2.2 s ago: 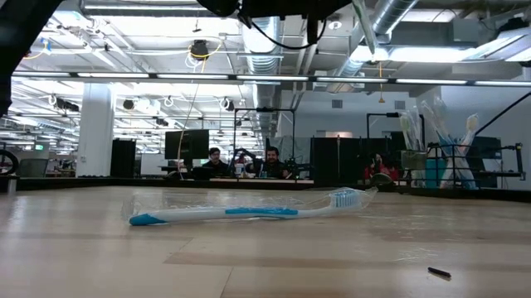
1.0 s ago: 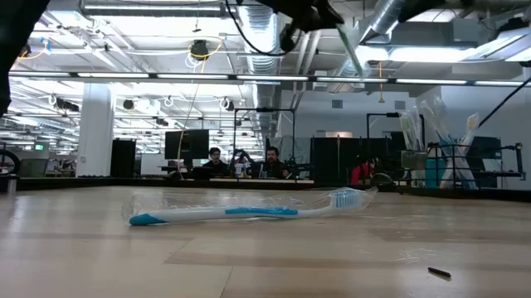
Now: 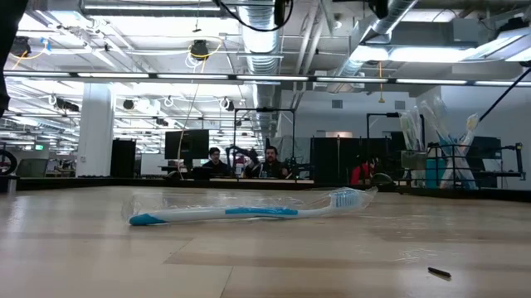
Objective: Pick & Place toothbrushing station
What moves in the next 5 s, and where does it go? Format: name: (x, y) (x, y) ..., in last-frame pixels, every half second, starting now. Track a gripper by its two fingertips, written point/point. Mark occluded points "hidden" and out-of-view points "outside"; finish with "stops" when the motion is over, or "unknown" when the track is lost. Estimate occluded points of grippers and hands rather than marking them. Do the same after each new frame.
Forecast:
wrapped green and white toothbrush: (326, 3) (331, 2) (330, 2) (330, 2) (329, 2) (332, 3) (370, 3) (422, 27) (427, 39) (431, 50) (403, 35)
robot's left gripper: outside outside outside outside outside outside outside (297, 18)/(304, 2) (295, 48)/(302, 34) (295, 53)/(303, 39) (296, 40)/(303, 25)
robot's right gripper: outside outside/(322, 1) outside/(317, 5) outside/(316, 1) outside outside/(319, 1) (361, 3)/(362, 4) (412, 20)/(414, 20) (434, 41)/(435, 41) (428, 42)/(429, 42) (391, 32)/(392, 32)

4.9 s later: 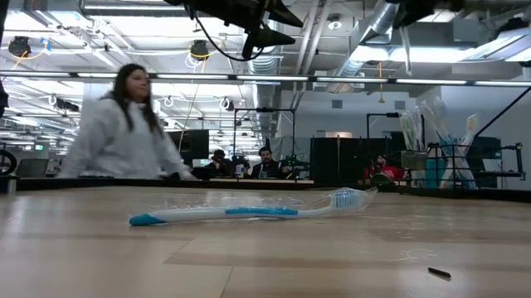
wrapped green and white toothbrush: (403, 31) (400, 55) (407, 78) (410, 94) (412, 109) (412, 114) (411, 116) (410, 118) (411, 124) (412, 132) (411, 137)
robot's left gripper: (296, 41)/(303, 26) (298, 38)/(305, 23) (297, 39)/(304, 24) (297, 39)/(304, 24) (297, 40)/(304, 25) (296, 40)/(304, 25) (296, 40)/(304, 25) (296, 40)/(304, 25) (293, 56)/(301, 42) stops
robot's right gripper: (397, 27)/(398, 27) (390, 46)/(391, 46) (399, 68)/(400, 68) (402, 85)/(403, 85) (405, 97)/(406, 97) (403, 108)/(404, 108) (396, 104)/(397, 104) (402, 105)/(403, 105) (406, 109)/(407, 109) (407, 125)/(409, 125) (406, 124)/(409, 124)

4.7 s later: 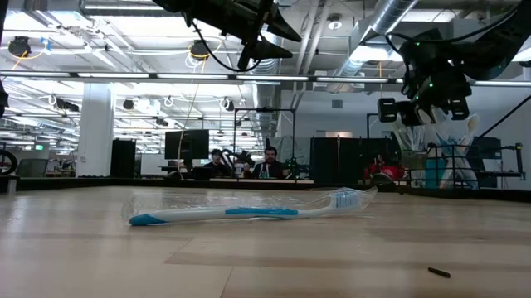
robot's left gripper: (293, 56)/(301, 41) (293, 56)/(301, 41) (293, 55)/(301, 41) (294, 54)/(301, 39) (295, 52)/(303, 37) (301, 42)/(305, 25) (310, 13)/(310, 12) (308, 5)/(308, 5) (274, 20)/(274, 20) (242, 123)/(242, 123) (244, 142)/(252, 131)
robot's right gripper: (407, 125)/(408, 125) (403, 125)/(409, 125) (396, 113)/(410, 113) (404, 86)/(419, 88) (400, 54)/(401, 54) (398, 44)/(398, 44) (393, 36)/(393, 37) (388, 23)/(388, 23) (392, 15)/(392, 15) (397, 13)/(397, 13) (397, 14)/(397, 14)

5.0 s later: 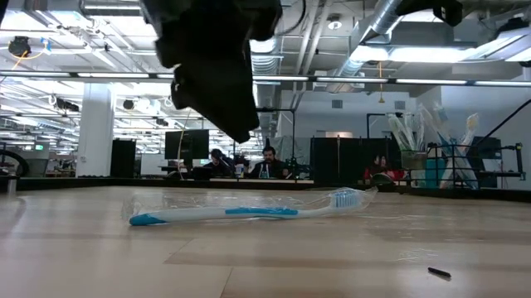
wrapped blue and white toothbrush: (250, 209) (250, 209) (250, 209) (252, 206) (262, 196) (269, 190) (274, 188) (278, 187) (300, 143) (329, 68) hidden
robot's left gripper: (244, 142)/(252, 131) (257, 185)/(264, 183) (255, 192)/(261, 195) (238, 223)/(241, 231) (239, 218)/(240, 218) (261, 190)/(261, 190) (268, 185)/(268, 185) (271, 183)/(271, 183) (289, 147)/(289, 147) (327, 69)/(327, 69) outside

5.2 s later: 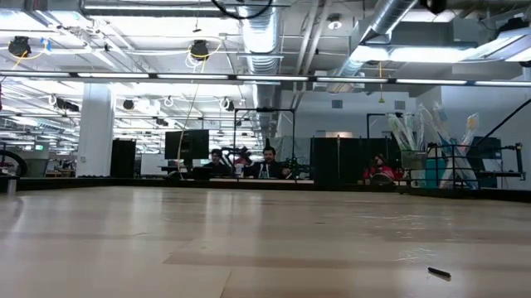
wrapped blue and white toothbrush: hidden hidden hidden hidden hidden hidden hidden hidden (418, 37) (436, 66) (446, 87)
robot's right gripper: outside outside outside outside outside outside outside outside (416, 19)/(416, 19) (435, 56)/(435, 56) (445, 76)/(446, 76)

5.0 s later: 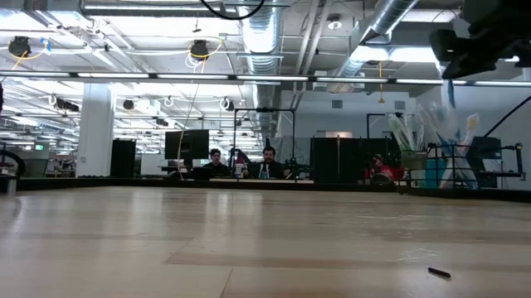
wrapped blue and white toothbrush: (446, 87) (449, 98) (449, 95) (448, 106) (448, 116) (451, 124) (453, 132) (455, 139) stops
robot's right gripper: (445, 76)/(446, 76) (446, 80)/(446, 80) (445, 79)/(446, 79) (437, 91)/(438, 91) (449, 109)/(450, 109) (452, 119)/(453, 119) (450, 125)/(452, 125) (450, 131)/(458, 131) (439, 130)/(461, 130) (432, 105)/(457, 102) (404, 68)/(424, 66)

